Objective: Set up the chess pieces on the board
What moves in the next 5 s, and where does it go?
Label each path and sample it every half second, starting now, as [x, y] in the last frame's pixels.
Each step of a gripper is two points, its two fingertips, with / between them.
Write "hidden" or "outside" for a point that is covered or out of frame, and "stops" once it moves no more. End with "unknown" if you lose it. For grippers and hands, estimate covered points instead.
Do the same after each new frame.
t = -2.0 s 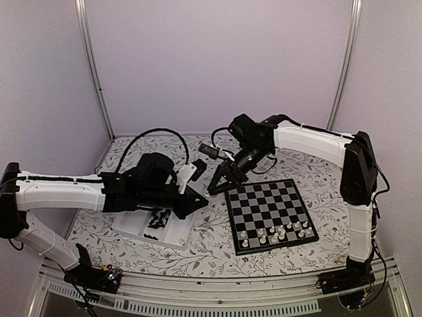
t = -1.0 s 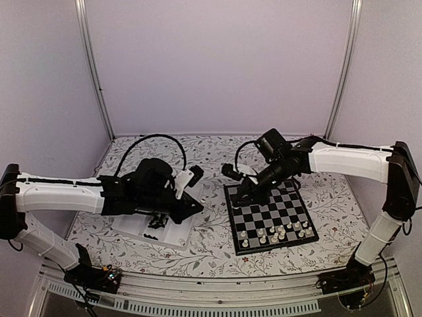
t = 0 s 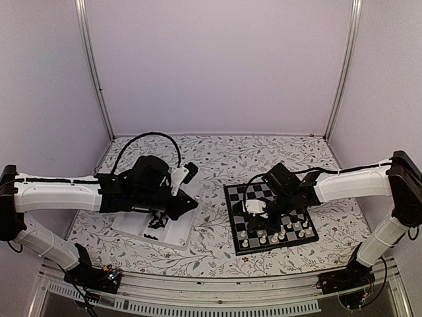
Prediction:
white chess piece: [198, 199] [198, 199] [198, 199] hidden hidden hidden hidden [231, 191] [241, 177] [241, 177] [249, 180]
robot's left gripper: [195, 204]/[196, 205] [195, 204]/[196, 205] [196, 207]/[197, 208] [207, 210]/[208, 211] [212, 220]/[213, 220] [214, 225]/[214, 225] [207, 221]/[210, 223] [209, 188]/[212, 195] [227, 175]/[232, 185] [238, 171]/[241, 180] [247, 176]/[248, 178]
robot's right gripper: [248, 230]/[248, 228] [250, 233]/[249, 230] [252, 231]/[251, 221] [231, 203]/[229, 189] [223, 222]/[219, 207] [217, 226]/[213, 218] [219, 221]/[217, 217] [236, 189]/[236, 186] [241, 184]/[239, 182] [241, 185]/[239, 182] [245, 189]/[243, 180]

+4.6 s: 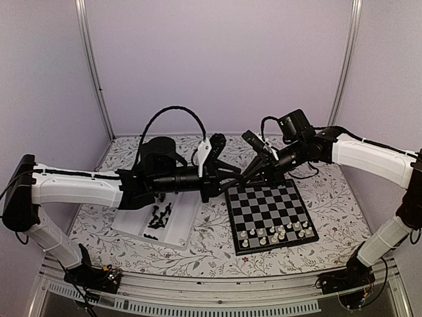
white chess piece: [241, 177] [251, 180] [252, 213] [240, 227] [221, 225] [216, 220] [215, 220] [228, 221] [250, 225] [260, 233] [258, 237]
white chess piece: [262, 240] [262, 240] [262, 240] [262, 240] [262, 240] [262, 240] [262, 240] [267, 225] [285, 215] [299, 228] [299, 232]
robot's left gripper: [241, 173]/[243, 178] [248, 176]/[249, 178] [252, 207]/[253, 209] [241, 224]/[242, 226] [219, 221]/[220, 223] [215, 215]/[216, 217] [215, 215]/[215, 217] [225, 214]/[226, 215] [254, 224]/[255, 226] [264, 232]/[265, 234] [259, 236]/[260, 238]
robot's right gripper: [241, 185]/[239, 182] [254, 191]/[253, 180] [291, 195]/[295, 185] [284, 211]/[285, 204] [272, 237]/[270, 229] [267, 241]/[265, 232] [264, 242]/[263, 238] [260, 226]/[260, 224] [293, 208]/[293, 206] [303, 230]/[303, 228] [301, 235]/[301, 233]

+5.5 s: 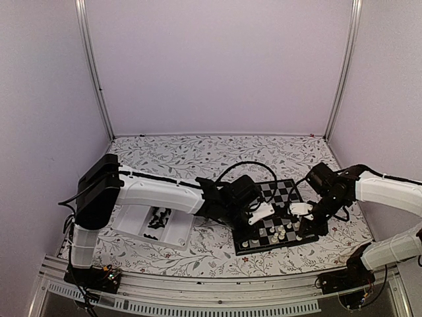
white chess piece: [255, 240] [257, 239] [260, 237] [263, 231] [258, 217] [256, 215] [255, 217] [262, 232] [262, 238] stops
white chess piece: [299, 237] [298, 235] [296, 231] [292, 222] [293, 232] stops
robot's left gripper: [258, 237]/[259, 239] [257, 238]/[258, 239] [265, 229]/[266, 231] [260, 223]/[261, 225] [256, 211]/[257, 212] [255, 210]/[256, 212] [255, 210]/[256, 212] [265, 227]/[266, 229] [265, 236]/[266, 238] [266, 236]/[267, 238] [264, 235]/[267, 242]
robot's right gripper: [299, 235]/[299, 233] [297, 236]/[297, 233] [298, 226]/[298, 224] [294, 220]/[294, 218] [294, 232]/[294, 230] [294, 232]/[294, 230] [293, 237]/[294, 230] [298, 213]/[302, 198] [307, 199]/[316, 184] stops

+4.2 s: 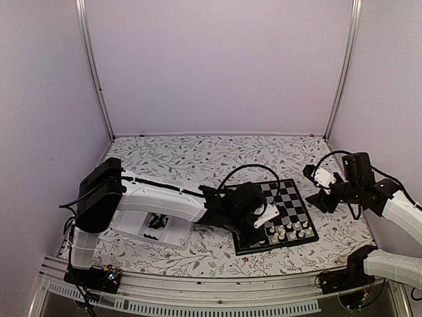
small white chess piece: [181, 241] [181, 241] [181, 241] [181, 241] [181, 241] [179, 242] hidden hidden hidden [171, 238] hidden
robot's left gripper: [264, 237]/[265, 239] [265, 235]/[267, 240] [254, 224]/[258, 232] [191, 217]/[197, 222] [181, 225]/[189, 230] [170, 232]/[179, 237] [166, 239]/[176, 245] [167, 246]/[173, 249] [171, 230]/[173, 232] [164, 238]/[174, 244] [161, 245]/[170, 252]
robot's right gripper: [307, 199]/[316, 185] [306, 200]/[315, 185] [306, 201]/[315, 186] [305, 204]/[313, 189] [304, 205]/[312, 191] [304, 207]/[312, 193] stops

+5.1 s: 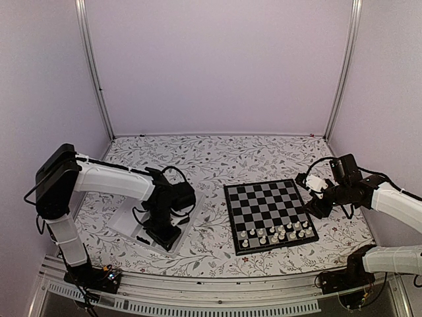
robot's left gripper: [161, 245]/[169, 251] [165, 239]/[168, 241] [166, 234]/[174, 239] [159, 242]/[170, 249] [175, 221]/[185, 224] [165, 223]/[175, 227] [159, 235]/[171, 240] [161, 242]/[172, 247] [160, 247]/[169, 252] [163, 250]/[171, 256] [164, 237]/[171, 244]
robot's right gripper: [303, 209]/[311, 194] [303, 209]/[311, 195] [303, 209]/[311, 195] [302, 212]/[309, 198] [298, 216]/[308, 195] [302, 195]/[313, 174] [294, 166]/[306, 155] [294, 167]/[304, 160] [294, 169]/[303, 161] [295, 173]/[303, 165] [294, 173]/[303, 165]

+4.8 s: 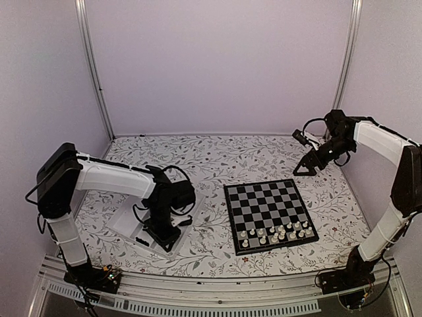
robot's left gripper: [162, 244]/[169, 251] [168, 235]/[176, 241] [168, 241]/[177, 247] [161, 244]/[170, 251] [158, 245]/[166, 250] [154, 251]/[163, 259] [162, 238]/[169, 246] [166, 237]/[175, 244] [159, 252]/[168, 260] [167, 235]/[175, 244] [167, 230]/[176, 234]

